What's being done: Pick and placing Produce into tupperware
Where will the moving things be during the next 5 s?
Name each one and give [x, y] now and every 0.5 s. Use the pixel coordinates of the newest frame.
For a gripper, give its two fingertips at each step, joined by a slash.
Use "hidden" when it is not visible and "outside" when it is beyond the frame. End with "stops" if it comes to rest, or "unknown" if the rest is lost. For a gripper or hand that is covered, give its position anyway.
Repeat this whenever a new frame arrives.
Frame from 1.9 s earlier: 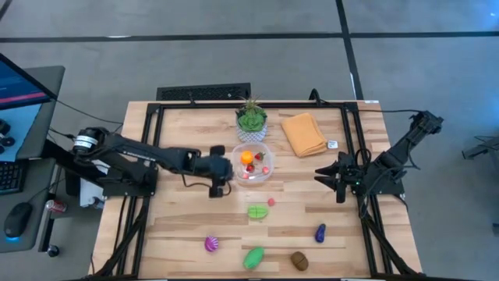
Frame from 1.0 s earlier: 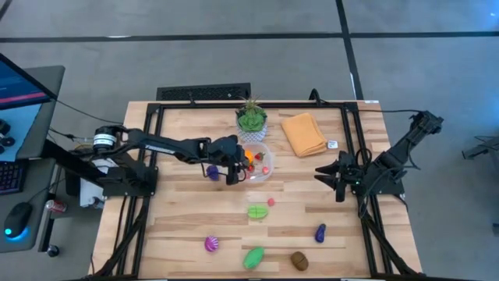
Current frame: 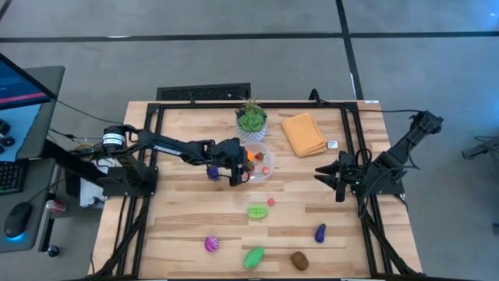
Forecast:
dark red toy strawberry: [249, 165] [244, 165] [240, 165] stops
robot's left gripper: [250, 161]/[250, 169] [251, 159]/[252, 170] [223, 158]/[222, 169] [213, 159]/[207, 169] [212, 165]/[206, 173] [216, 162]/[206, 174] [218, 164]/[208, 176] [218, 167]/[208, 178] [215, 168]/[207, 178] stops

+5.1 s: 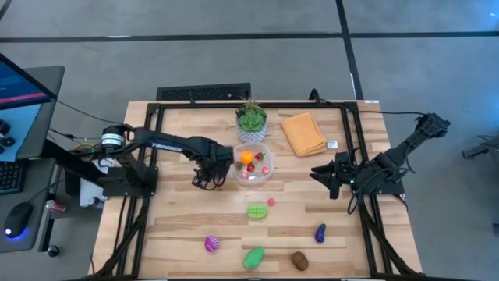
purple toy grapes: hidden hidden [249, 159] [251, 159] [253, 159] [258, 161] [262, 166] stops
robot's left gripper: [214, 167]/[209, 176] [229, 158]/[225, 169] [243, 154]/[239, 165] [252, 151]/[249, 162] [251, 154]/[249, 165] [257, 153]/[256, 164] [263, 160]/[262, 171] [262, 156]/[263, 169] [263, 156]/[263, 171] [240, 171]/[236, 185] [227, 190]/[224, 205]
robot's right gripper: [310, 175]/[312, 169] [310, 175]/[312, 169] [310, 175]/[312, 169] [310, 175]/[312, 169] [310, 175]/[312, 169] [310, 175]/[312, 169] [310, 175]/[311, 169] [308, 177]/[310, 171] [307, 179]/[309, 173] [307, 188]/[309, 181] [308, 190]/[309, 183]

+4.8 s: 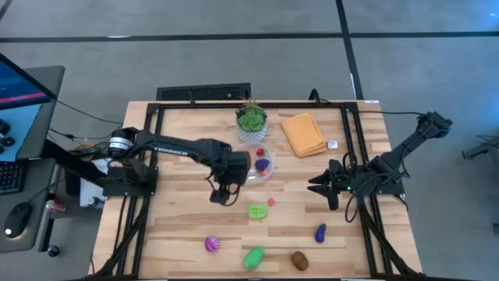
robot's left gripper: [231, 184]/[227, 199] [219, 191]/[220, 207] [207, 196]/[213, 212] [200, 199]/[207, 214] [196, 200]/[204, 215] [194, 199]/[202, 214] [193, 198]/[201, 213] [193, 197]/[201, 212] [192, 195]/[200, 210] stops
robot's right gripper: [308, 188]/[308, 181] [310, 194]/[310, 186] [325, 220]/[322, 213] [328, 234]/[322, 226] [324, 239]/[314, 226] [325, 240]/[314, 226] [324, 241]/[313, 228] [324, 241]/[313, 228] [324, 240]/[313, 227] [322, 237]/[311, 224] [318, 236]/[309, 223]

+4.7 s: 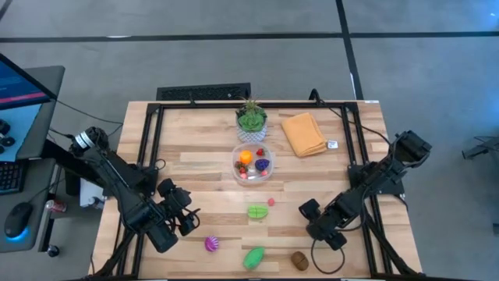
purple toy eggplant: hidden hidden hidden hidden [304, 213] [293, 188] [281, 166] [266, 156] [258, 152] stops
robot's left gripper: [191, 193]/[199, 208] [190, 192]/[198, 207] [189, 191]/[197, 206] [189, 191]/[198, 206] [189, 191]/[198, 206] [190, 190]/[198, 205] [190, 189]/[199, 204] [191, 187]/[200, 201] [191, 185]/[201, 200] stops
robot's right gripper: [320, 238]/[310, 225] [316, 234]/[309, 223] [313, 230]/[308, 221] [312, 230]/[308, 221] [307, 225]/[303, 217] [291, 193]/[289, 185] [280, 171]/[278, 162] [261, 161]/[261, 153] [254, 155]/[256, 148] stops

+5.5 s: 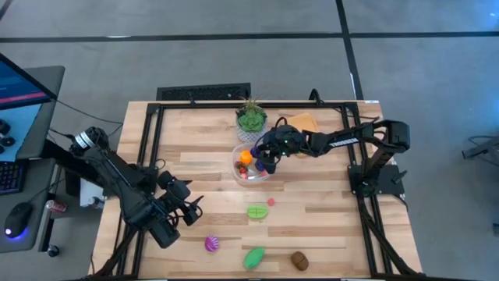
purple toy eggplant: [256, 152] [251, 161] [251, 165] stops
robot's right gripper: [253, 157]/[255, 149] [252, 157]/[255, 149] [252, 158]/[255, 149] [251, 164]/[252, 154] [269, 179]/[268, 168] [293, 190]/[292, 178] [307, 214]/[306, 202] [312, 229]/[313, 217] [312, 244]/[313, 232] [300, 265]/[304, 256] [294, 257]/[303, 248]

